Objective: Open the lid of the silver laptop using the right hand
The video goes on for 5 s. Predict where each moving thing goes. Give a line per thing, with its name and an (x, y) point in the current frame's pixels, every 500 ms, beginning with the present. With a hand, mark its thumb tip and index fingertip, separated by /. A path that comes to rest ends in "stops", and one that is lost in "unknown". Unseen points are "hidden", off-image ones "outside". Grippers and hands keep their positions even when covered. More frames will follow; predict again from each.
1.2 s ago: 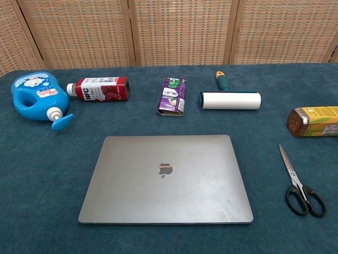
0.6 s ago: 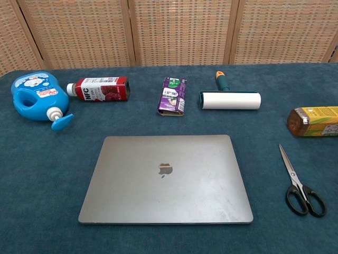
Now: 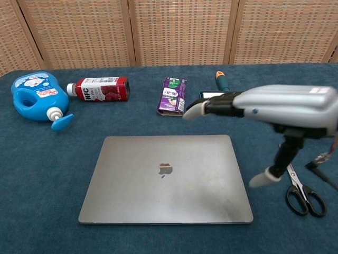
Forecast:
silver laptop: (166, 177) (166, 177) (166, 177) (166, 177) (165, 163) (169, 148) (172, 141) (173, 138) (174, 138) (175, 135) (175, 120)
left robot hand: outside outside outside outside outside (0, 71)/(5, 78) (17, 97)/(36, 111) (53, 129)/(82, 150) (89, 141)/(111, 161) (101, 146)/(121, 165) (104, 147)/(124, 166)
right robot hand: (251, 184)/(184, 117) (182, 228)/(124, 176) (162, 231)/(113, 187) (156, 229)/(113, 191) (151, 192)/(115, 164) (155, 152)/(125, 127) (161, 133)/(135, 106) (164, 126)/(140, 100) (166, 121)/(142, 96) (166, 110)/(143, 84) (173, 79)/(155, 54)

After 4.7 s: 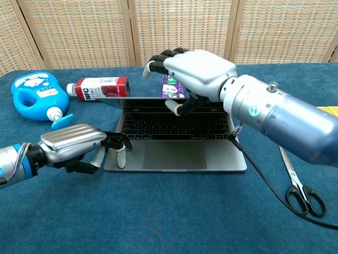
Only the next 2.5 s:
silver laptop: (175, 133) (175, 112) (175, 104) (176, 103) (175, 103) (173, 104)
left robot hand: (102, 148)/(122, 167) (105, 147)/(125, 165) (109, 146)/(129, 164) (109, 146)/(129, 164) (104, 141)/(127, 160) (90, 123)/(119, 141)
right robot hand: (167, 103)/(145, 76) (177, 64)/(161, 40) (187, 44)/(176, 22) (196, 38)/(185, 15) (198, 37)/(186, 10) (192, 29)/(182, 0)

